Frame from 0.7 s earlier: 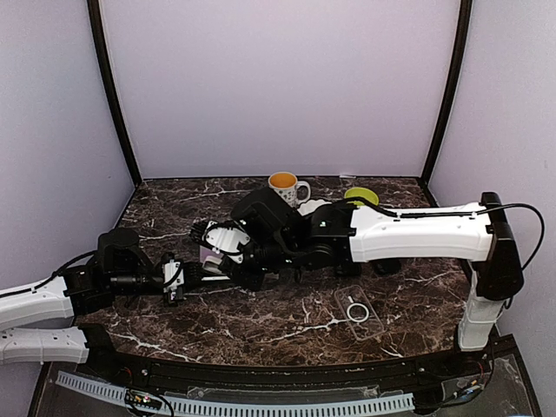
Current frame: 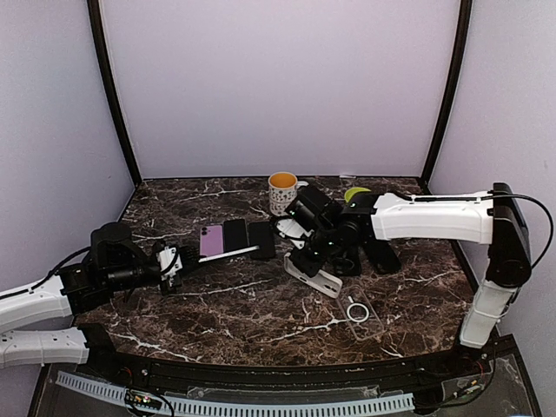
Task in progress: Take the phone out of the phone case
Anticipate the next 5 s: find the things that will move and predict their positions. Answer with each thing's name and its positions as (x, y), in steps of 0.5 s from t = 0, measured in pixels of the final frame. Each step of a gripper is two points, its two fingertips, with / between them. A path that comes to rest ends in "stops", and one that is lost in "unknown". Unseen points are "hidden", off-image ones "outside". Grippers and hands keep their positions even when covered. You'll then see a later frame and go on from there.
black-screen phone with silver edge: (226, 255) (225, 253) (224, 252) (224, 252) (226, 253) (226, 248) (229, 246) (240, 273) (246, 287) (248, 281) (249, 279)
white phone case: (313, 275) (304, 270) (299, 266) (309, 272) stops
robot's left gripper: (205, 258)/(206, 262) (203, 255)/(204, 259) (203, 255)/(204, 259) (203, 255)/(204, 259) (204, 257)/(205, 261) (206, 249)/(207, 253) (209, 244)/(211, 246) (222, 277)/(224, 276) (230, 285)/(231, 283) (233, 273)/(235, 271) (229, 279)/(234, 275)
robot's right gripper: (297, 262)/(300, 259) (311, 246)/(314, 246) (302, 249)/(305, 251) (314, 248)/(325, 253) (314, 226)/(331, 225) (292, 241)/(312, 226) (316, 211)/(348, 198) (319, 211)/(350, 202) (317, 216)/(347, 206) (314, 221)/(344, 210) (313, 223)/(343, 212)

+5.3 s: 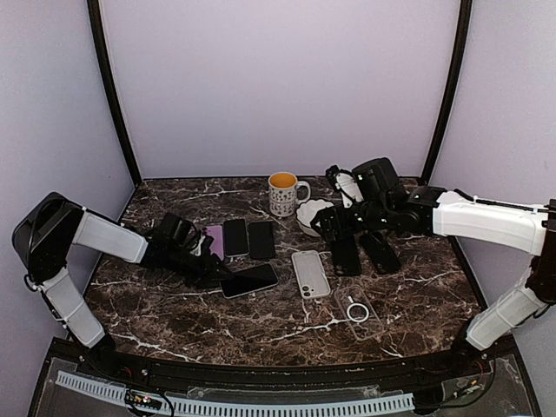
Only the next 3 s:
robot's left gripper: (223, 281)/(231, 275) (206, 269)/(217, 265) (153, 231)/(185, 228) (129, 224)/(162, 227) (116, 228)/(146, 230) (121, 222)/(151, 222) (124, 223)/(154, 224)
robot's right gripper: (313, 224)/(343, 212) (314, 224)/(344, 212) (344, 191)/(376, 184) (387, 175)/(420, 176) (420, 214)/(451, 216) (431, 220)/(460, 225) (420, 217)/(448, 219)

